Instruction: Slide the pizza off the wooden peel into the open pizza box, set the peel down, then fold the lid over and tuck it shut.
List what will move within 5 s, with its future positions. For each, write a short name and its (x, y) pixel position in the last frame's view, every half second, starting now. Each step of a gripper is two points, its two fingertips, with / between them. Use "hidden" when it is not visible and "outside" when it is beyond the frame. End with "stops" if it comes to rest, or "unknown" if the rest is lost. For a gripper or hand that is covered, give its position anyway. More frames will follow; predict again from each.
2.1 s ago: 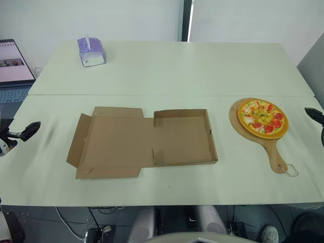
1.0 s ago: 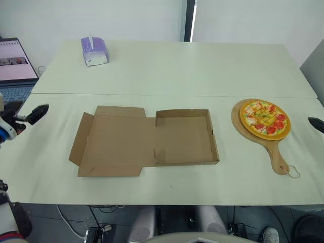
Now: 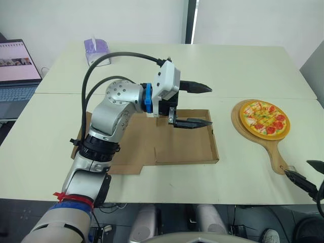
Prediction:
toy pizza: (265, 119) (267, 120) (262, 113) (257, 105) (243, 93) (203, 79) (191, 87) (191, 97) (191, 118) (193, 139) (193, 140)
wooden pizza peel: (260, 129) (262, 130) (257, 122) (253, 113) (239, 101) (202, 86) (191, 92) (191, 98) (191, 99) (192, 97) (198, 89)
left gripper: (212, 90)/(213, 123) (209, 90)/(213, 122) (207, 86)/(212, 118) (206, 81)/(210, 115) (195, 73)/(201, 107) (161, 65)/(170, 97) (150, 75)/(159, 105) (150, 77)/(158, 107) (152, 82)/(159, 112) (150, 97)/(152, 127) (150, 106)/(149, 139)
right gripper: (283, 170)/(306, 161) (262, 157)/(282, 152) (262, 147)/(278, 143) (261, 137)/(274, 133) (253, 123)/(264, 119) (226, 109)/(233, 99) (217, 114)/(223, 102) (218, 118)/(223, 107) (219, 120)/(222, 108) (219, 119)/(223, 107) (222, 112)/(228, 100)

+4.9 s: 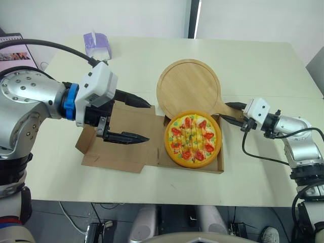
wooden pizza peel: (194, 93) (213, 72) (236, 70) (271, 119) (276, 130) (274, 133) stops
left gripper: (151, 106)/(150, 139) (146, 104)/(144, 137) (145, 103)/(143, 135) (156, 104)/(153, 136) (144, 103)/(149, 130) (127, 102)/(141, 122) (101, 157)/(115, 156) (98, 160)/(101, 164) (95, 158)/(96, 164) (92, 156)/(93, 161) (93, 155)/(94, 159)
right gripper: (219, 115)/(224, 103) (233, 99)/(242, 88) (251, 98)/(261, 90) (279, 140)/(288, 138) (254, 129)/(265, 121) (216, 105)/(229, 87) (164, 114)/(168, 86) (149, 129)/(151, 98) (147, 131)/(149, 100) (149, 130)/(151, 99) (150, 129)/(152, 98)

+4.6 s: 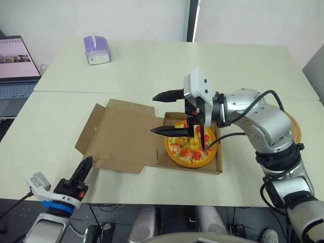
toy pizza: (191, 143) (191, 143) (191, 143) (192, 143) (192, 143) (193, 142) (193, 140) (188, 140) (179, 138) (176, 137) (176, 136)
cardboard pizza box: (149, 139) (149, 138) (149, 138) (149, 138) (150, 137) (151, 134) (158, 123) (174, 109) (182, 104) (180, 103) (180, 101)
left gripper: (91, 156)/(92, 160) (93, 155)/(94, 158) (95, 154)/(96, 157) (96, 155)/(97, 156) (97, 153)/(98, 154) (98, 146)/(98, 147) (105, 121)/(106, 123) (133, 82)/(133, 84) (152, 65)/(152, 67) (151, 62)/(151, 64) (150, 60)/(150, 61)
right gripper: (150, 130)/(152, 99) (150, 129)/(153, 98) (150, 128)/(153, 97) (152, 127)/(155, 96) (166, 120)/(169, 95) (209, 103)/(210, 101) (222, 120)/(222, 119) (223, 138)/(223, 136) (216, 139)/(216, 138) (219, 112)/(220, 111) (214, 72)/(229, 61)

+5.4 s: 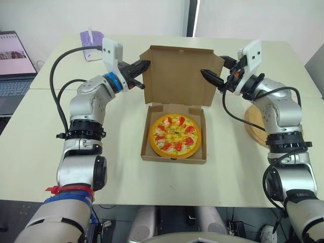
toy pizza: (176, 136) (176, 136) (176, 136) (176, 136) (176, 136) (175, 133) (174, 130) (173, 130) (172, 131) stops
cardboard pizza box: (180, 102) (179, 103) (180, 103) (179, 103) (179, 103) (178, 97) (177, 90) (175, 101) (173, 108) (172, 109) (170, 110)
left gripper: (150, 61)/(150, 62) (151, 62)/(151, 64) (152, 62)/(152, 64) (152, 62)/(152, 64) (152, 63)/(152, 64) (151, 55)/(151, 57) (149, 49)/(150, 51) (148, 66)/(149, 67) (146, 76)/(147, 77) (145, 79)/(146, 81) (143, 82)/(144, 84)
right gripper: (200, 70)/(218, 57) (209, 66)/(211, 65) (208, 73)/(218, 66) (211, 72)/(217, 67) (213, 69)/(214, 68) (210, 61)/(212, 60) (211, 53)/(213, 52) (205, 65)/(207, 64) (202, 76)/(205, 75) (201, 77)/(203, 75) (199, 77)/(201, 76)

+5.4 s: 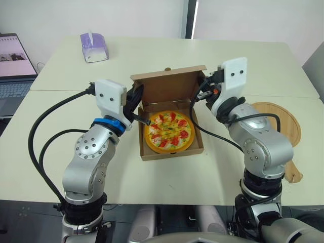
cardboard pizza box: (170, 111) (169, 108) (169, 106) (170, 111) (170, 119) (172, 124) (172, 124) (172, 124) (173, 125) stops
left gripper: (142, 85)/(143, 86) (142, 83)/(143, 85) (141, 83)/(142, 84) (142, 84)/(143, 86) (141, 97)/(143, 99) (141, 107)/(144, 109) (143, 108)/(145, 111) (130, 109)/(136, 114) (108, 110)/(120, 117) (86, 111)/(104, 120) (111, 117)/(123, 123)
right gripper: (197, 78)/(199, 76) (195, 70)/(197, 68) (194, 67)/(196, 65) (195, 77)/(197, 76) (197, 93)/(199, 92) (191, 106)/(203, 99) (202, 113)/(215, 98) (208, 111)/(215, 97) (200, 105)/(204, 97) (191, 99)/(192, 97) (194, 105)/(194, 103)

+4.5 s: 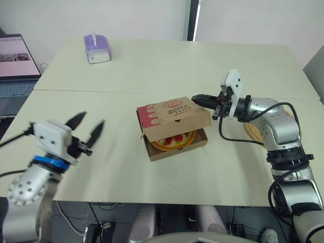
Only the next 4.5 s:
left gripper: (86, 111)/(104, 120) (111, 117)/(123, 123) (137, 122)/(142, 126) (152, 126)/(152, 127) (151, 126)/(151, 127) (150, 126)/(150, 128) (151, 126)/(151, 128) (152, 126)/(152, 128) (154, 122)/(154, 123) (155, 119)/(155, 120)
right gripper: (191, 99)/(192, 97) (194, 105)/(194, 103) (196, 110)/(197, 108) (209, 118)/(209, 117) (202, 130)/(202, 128) (204, 127)/(204, 126) (198, 124)/(198, 122) (196, 124)/(196, 120) (199, 142)/(196, 125) (197, 148)/(193, 123)

